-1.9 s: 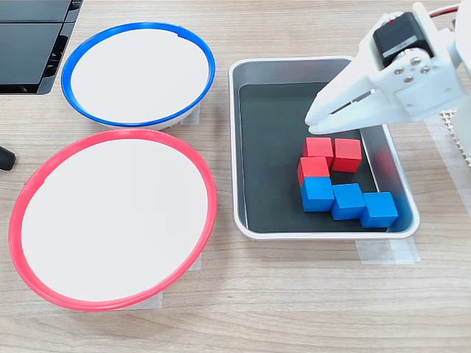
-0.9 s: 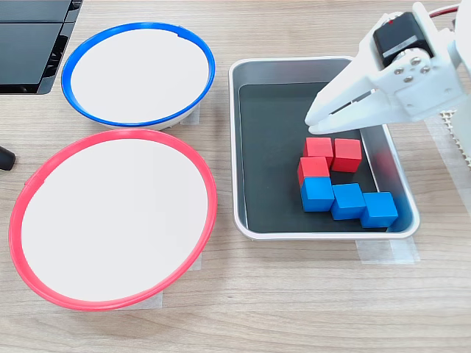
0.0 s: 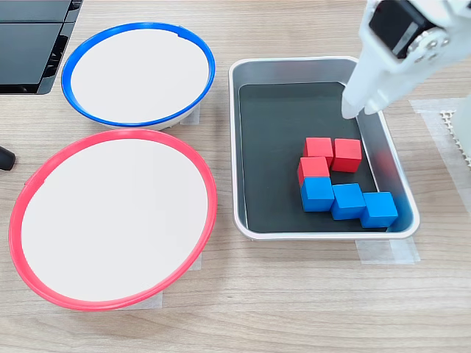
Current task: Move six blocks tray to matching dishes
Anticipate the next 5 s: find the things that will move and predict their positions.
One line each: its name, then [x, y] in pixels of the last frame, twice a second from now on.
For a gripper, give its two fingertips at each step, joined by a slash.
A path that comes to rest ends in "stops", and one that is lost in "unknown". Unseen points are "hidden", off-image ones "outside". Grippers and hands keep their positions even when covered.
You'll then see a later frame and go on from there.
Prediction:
red block: [347, 155] [334, 141] [321, 126] [253, 119] [153, 195] [93, 240] [93, 240] [93, 239] [92, 237] stops
red block: [318, 153] [308, 152] [299, 152] [293, 152] [293, 152] [293, 152] [289, 147] [258, 143] [185, 204] [141, 241] [141, 241]
red block: [313, 173] [313, 173] [313, 173] [313, 173] [313, 173] [313, 173] [313, 173] [313, 173] [313, 173] [298, 163] [258, 140]
gripper: [366, 113]/[354, 116] [360, 118]/[361, 151] [339, 143]/[343, 158] [232, 127]/[223, 136] [165, 183]/[134, 199] [296, 111]/[268, 113] [305, 145]/[281, 153] [226, 100]/[212, 100] [128, 198]/[85, 200] [329, 136]/[311, 139] [335, 167]/[299, 171]

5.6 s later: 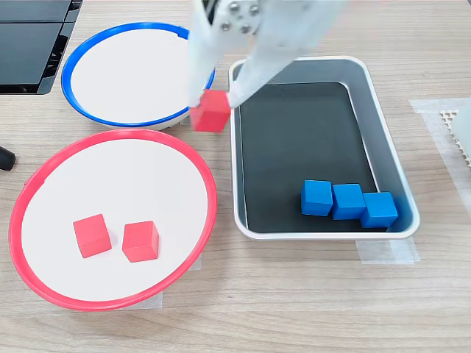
red block: [210, 111] [124, 186] [107, 201] stops
blue block: [316, 198] [316, 198] [316, 198] [316, 198] [263, 154] [174, 80] [138, 90] stops
blue block: [347, 201] [347, 201] [347, 201] [347, 201] [347, 201] [347, 201] [347, 201] [347, 201] [294, 161] [228, 109] [162, 58]
gripper: [222, 110]/[207, 108] [155, 199]/[116, 207] [296, 155]/[295, 176] [321, 184]/[324, 211] [311, 184]/[312, 195] [172, 64]/[166, 72] [173, 58]/[171, 62] [348, 152]/[355, 179] [352, 183]/[361, 215] [316, 173]/[318, 184] [145, 44]/[140, 51]

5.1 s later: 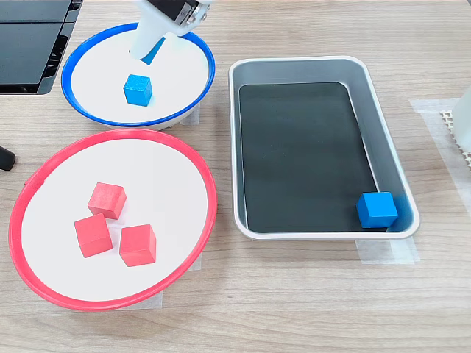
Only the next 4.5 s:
blue block: [149, 48] [150, 74] stops
blue block: [378, 210] [378, 210] [378, 210] [378, 210] [360, 185] [170, 55] [155, 81] [140, 107] stops
gripper: [145, 46]/[139, 54] [204, 68]/[204, 68] [363, 150]/[369, 177] [373, 189]/[380, 219] [366, 177]/[369, 188] [173, 50]/[167, 57] [143, 41]/[137, 47] [242, 51]/[242, 51] [316, 112]/[316, 112] [316, 111]/[316, 111]

